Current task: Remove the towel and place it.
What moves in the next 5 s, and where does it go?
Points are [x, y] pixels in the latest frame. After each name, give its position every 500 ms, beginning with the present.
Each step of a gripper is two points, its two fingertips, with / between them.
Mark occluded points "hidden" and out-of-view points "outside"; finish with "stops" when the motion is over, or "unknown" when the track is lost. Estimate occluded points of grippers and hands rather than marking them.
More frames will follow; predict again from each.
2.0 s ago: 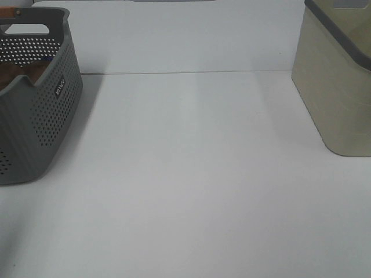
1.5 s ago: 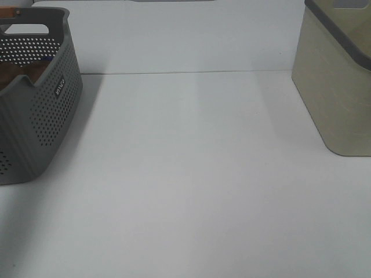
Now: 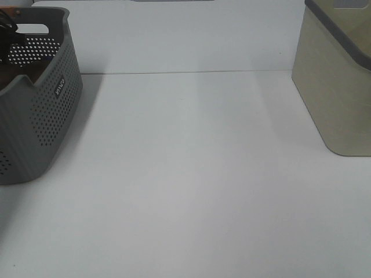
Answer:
brown towel: [20, 75] [20, 75] [20, 75] [19, 65] [19, 50] [31, 38] [67, 40] [115, 51] [139, 50] [152, 49] [157, 48]
left gripper: [8, 67]/[0, 69] [8, 73]/[1, 75] [13, 70]/[8, 72] outside outside outside outside outside outside outside outside
right gripper: outside outside outside outside outside outside outside outside [281, 86]/[307, 72] [271, 80]/[295, 74] [234, 99]/[266, 86]

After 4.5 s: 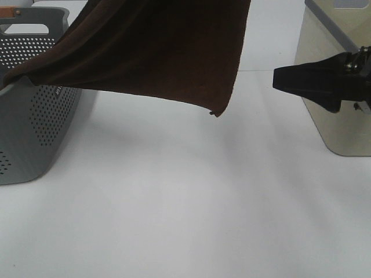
brown towel: [152, 49] [157, 48] [163, 52] [166, 53] [169, 54] [192, 75] [241, 92] [255, 96] [242, 96] [228, 96] [216, 130]
right gripper: [274, 79]/[297, 73] [235, 100]/[267, 86] [219, 93]/[249, 80] [221, 90]/[242, 81] [222, 87]/[234, 82] [251, 112]/[256, 110] outside outside outside outside outside

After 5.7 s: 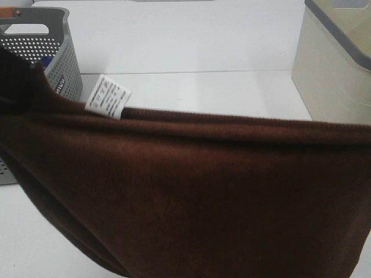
brown towel: [200, 188] [187, 136] [174, 84] [180, 31] [171, 37] [171, 48] [185, 49] [197, 110] [194, 166] [183, 192] [179, 200]
left gripper: [36, 87]/[32, 90] outside outside outside outside outside outside [50, 92]/[45, 94] [49, 159]/[44, 162] [49, 227]/[43, 229] outside

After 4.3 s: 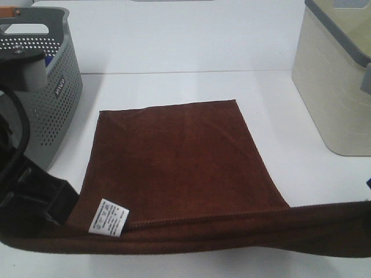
brown towel: [185, 188] [181, 196] [178, 201] [179, 201] [180, 202] [180, 202] [180, 202] [180, 201] [187, 200] [194, 198] [196, 196]
left gripper: [49, 227]/[43, 229] outside outside [79, 212]/[38, 211] [95, 137]/[53, 134] [114, 92]/[79, 90] [121, 89]/[89, 87] [124, 94]/[94, 92] [128, 102]/[100, 100] [133, 110]/[106, 108] [136, 112]/[115, 111]
right gripper: outside outside outside [326, 215]/[370, 217] [298, 127]/[343, 124] [251, 88]/[282, 85] [232, 98]/[255, 95] [224, 117]/[243, 113] [236, 112]/[249, 109] [249, 108]/[255, 106] [254, 105]/[257, 104]

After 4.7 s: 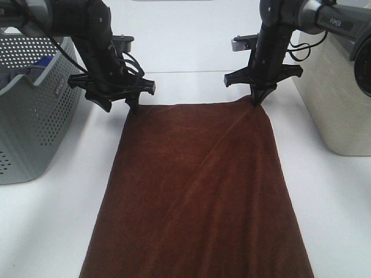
brown towel: [197, 197] [196, 196] [194, 195] [193, 187] [191, 178] [191, 175] [193, 180] stops
left gripper: [135, 114]/[108, 112] [136, 111]/[120, 111] [137, 109]/[132, 110] [143, 90]/[139, 91] [143, 69]/[140, 71] [141, 59]/[137, 61] [140, 66]/[134, 69] [142, 59]/[125, 58] [128, 20]/[102, 16] outside outside
right gripper: [254, 105]/[257, 104] [254, 105]/[257, 104] [253, 104]/[256, 103] [250, 85]/[252, 84] [245, 62]/[248, 62] [241, 53]/[246, 53] [238, 66]/[245, 65] [235, 58]/[260, 55] [245, 27]/[281, 25] outside outside

